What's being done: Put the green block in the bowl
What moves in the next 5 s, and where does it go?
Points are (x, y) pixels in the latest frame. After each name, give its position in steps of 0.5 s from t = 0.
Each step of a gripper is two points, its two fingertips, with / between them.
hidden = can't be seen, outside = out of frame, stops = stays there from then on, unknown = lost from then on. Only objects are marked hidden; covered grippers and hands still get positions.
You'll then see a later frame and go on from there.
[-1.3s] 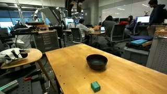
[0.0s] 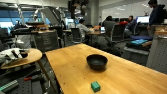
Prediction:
green block: (96, 87) (96, 87) (96, 87) (96, 87) (96, 87) (96, 87) (96, 87) (96, 87) (96, 87) (97, 87) (101, 77)
gripper: (83, 15)/(74, 19) (88, 26)/(78, 27) (94, 41)/(83, 40) (96, 60)/(85, 54) (97, 74)/(87, 65) (98, 83)/(87, 73) (97, 90)/(86, 79) (99, 93)/(89, 81) outside/(91, 87) (98, 92)/(93, 86) (103, 84)/(97, 79)

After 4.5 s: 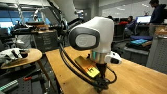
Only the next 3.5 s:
green block: (97, 87) (101, 77) (103, 61) (99, 53) (99, 55) (99, 59) (99, 62) (98, 63)
gripper: (98, 92)/(93, 86) (103, 83)/(98, 78) (106, 65)/(101, 63) (102, 55)/(97, 54) (100, 58)/(96, 56) (101, 63)/(97, 61) (105, 61)/(98, 58) (108, 54)/(100, 51)

